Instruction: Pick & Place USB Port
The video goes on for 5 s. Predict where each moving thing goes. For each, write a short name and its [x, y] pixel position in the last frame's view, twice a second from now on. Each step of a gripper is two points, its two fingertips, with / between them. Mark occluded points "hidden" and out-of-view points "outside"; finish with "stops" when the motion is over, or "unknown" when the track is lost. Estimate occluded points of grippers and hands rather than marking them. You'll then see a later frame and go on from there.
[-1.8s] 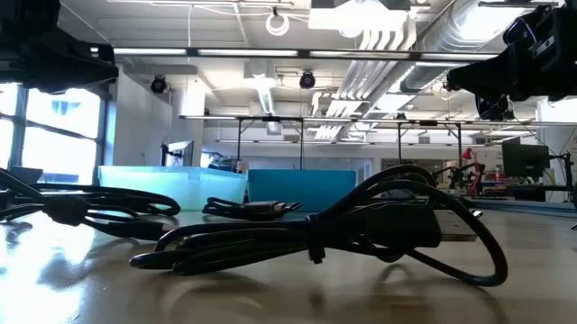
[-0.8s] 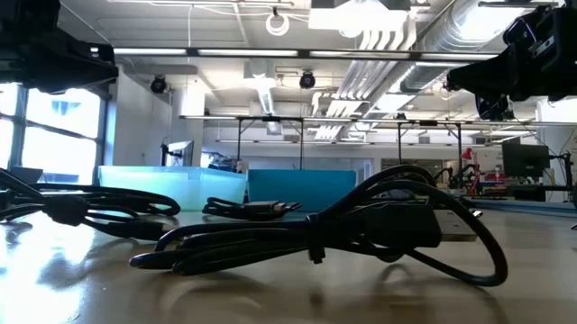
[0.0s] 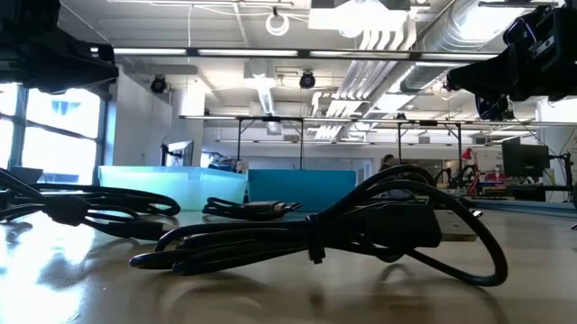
black bundled USB cable: [410, 202] [410, 202] [410, 202] [410, 202] [410, 202] [410, 202] [410, 202] [410, 202] [391, 171] [331, 105] [297, 112]
robot's left gripper: [113, 81]/[111, 81] [122, 81]/[120, 81] [124, 74]/[122, 75] [128, 77]/[126, 78] [127, 78]/[125, 78] [137, 81]/[130, 85] [139, 76]/[122, 84] [137, 76]/[118, 81] [140, 61]/[123, 66] [143, 56]/[129, 60] [143, 58]/[129, 61]
robot's right gripper: [449, 77]/[448, 78] [449, 77]/[448, 79] [449, 73]/[448, 75] outside [406, 31]/[404, 35] [416, 118]/[410, 122] [432, 191]/[421, 190] [430, 231]/[423, 226] [415, 192]/[414, 192] [323, 80]/[323, 80] [299, 119]/[299, 119]

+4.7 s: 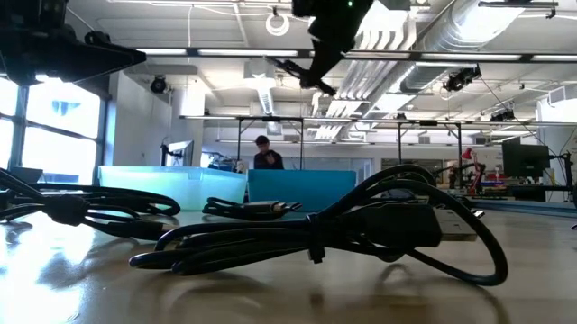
black bundled USB cable: [303, 76] [297, 141] [298, 187] [301, 191] stops
black bundled USB cable: [446, 206] [446, 206] [446, 206] [446, 206] [446, 206] [446, 206] [449, 206] [451, 196] [445, 171] [338, 27] [311, 32]
robot's left gripper: [144, 57]/[130, 61] [143, 58]/[129, 61] [144, 46]/[133, 53] [146, 51]/[136, 60] [148, 70]/[142, 79] [146, 76]/[137, 84] [145, 77]/[133, 84] [145, 77]/[133, 86] [138, 38]/[119, 37] outside outside
robot's right gripper: [311, 87]/[311, 86] [295, 139]/[296, 139] [280, 136]/[285, 136] [328, 92]/[334, 93] [414, 143]/[424, 141] [450, 198]/[461, 195] [452, 217]/[464, 213] [453, 223]/[454, 222] [428, 175]/[428, 175] [329, 30]/[329, 31] [302, 32]/[301, 32]

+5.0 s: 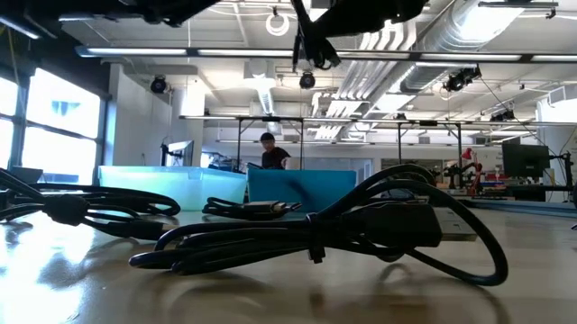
black bundled USB cable: [311, 32] [307, 20] [307, 20] [307, 20] [304, 17] [298, 10] [297, 8] [295, 6] [295, 6] [296, 8] [298, 12]
robot's right gripper: [302, 32]/[301, 32] [298, 16]/[298, 16] [299, 16]/[298, 16] [299, 17]/[298, 18] [294, 16]/[294, 16] [291, 1]/[291, 1] outside outside outside outside [290, 4]/[289, 5]

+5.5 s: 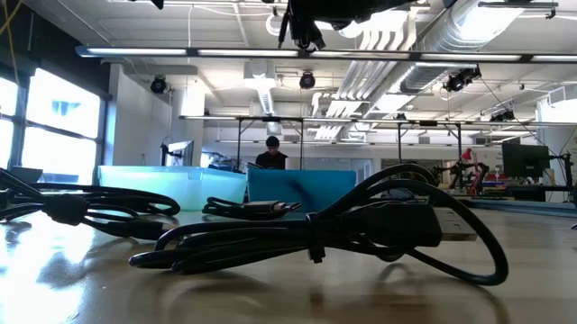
black bundled USB cable: [300, 15] [267, 20] [234, 24] [172, 92] [162, 169] stops
black bundled USB cable: [397, 202] [397, 202] [397, 202] [397, 202] [397, 202] [397, 202] [397, 202] [397, 202] [397, 202] [397, 202] [385, 155]
robot's left gripper: outside outside [262, 6]/[261, 6] [208, 91]/[208, 92] [203, 101]/[202, 105] [193, 111]/[186, 112] [185, 95]/[168, 94] [180, 84]/[166, 91] [181, 83]/[168, 91] [179, 85]/[164, 91] [199, 70]/[190, 77]
robot's right gripper: [292, 10]/[291, 11] [291, 13]/[289, 17] [307, 60]/[312, 56] [306, 60]/[310, 58] [305, 58]/[308, 58] [333, 85]/[329, 91] [380, 140]/[385, 133] [394, 165]/[401, 163] [397, 184]/[404, 183] [402, 219]/[408, 216] [405, 204]/[406, 203]

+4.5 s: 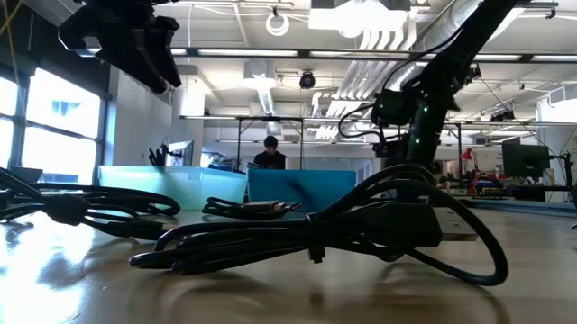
black bundled USB cable: [397, 202] [385, 155] [374, 108] [351, 67] [321, 30] [311, 22] [308, 25] [265, 57] [207, 104] [197, 139] [186, 173]
robot's left gripper: [179, 85]/[164, 91] [199, 70]/[190, 77] [234, 50]/[222, 60] outside/[259, 10] outside/[287, 11] outside outside [283, 36]/[283, 36] [209, 113]/[209, 114] [199, 139]/[199, 139] [190, 179]/[190, 180]
robot's right gripper: [402, 219]/[408, 216] [405, 204]/[406, 203] [402, 150]/[403, 149] [340, 12]/[337, 15] [314, 30]/[311, 31] [308, 28]/[305, 30] [307, 30]/[305, 32] [312, 41]/[319, 40] [330, 34]/[340, 35] stops

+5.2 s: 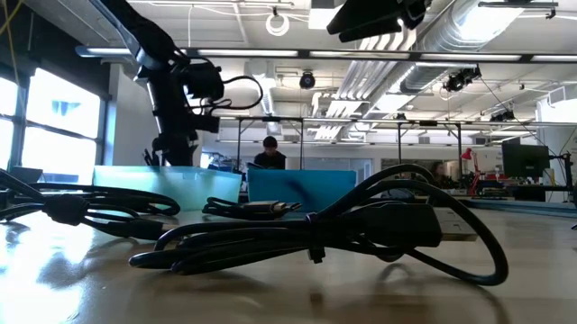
black looped USB cable: [94, 201] [94, 201] [94, 201] [94, 201] [94, 201] [94, 201] [102, 202] [148, 148] [206, 79] [246, 40] [247, 47]
robot's left gripper: [190, 183]/[189, 184] [196, 173]/[191, 177] [200, 102]/[180, 96] [87, 128]/[28, 115] [77, 146]/[9, 136] [80, 173]/[18, 171] [79, 206]/[25, 214] [75, 194]/[73, 195] [175, 43]/[174, 43] [184, 31]/[183, 31] [191, 30]/[187, 30]
robot's right gripper: [328, 30]/[340, 39] [332, 37]/[342, 45] [340, 50]/[346, 52] [342, 53]/[347, 56] [341, 51]/[346, 55] [344, 46]/[346, 56] [344, 46]/[346, 56] [339, 29]/[335, 40] outside [308, 21]/[302, 1] [305, 9]/[305, 8]

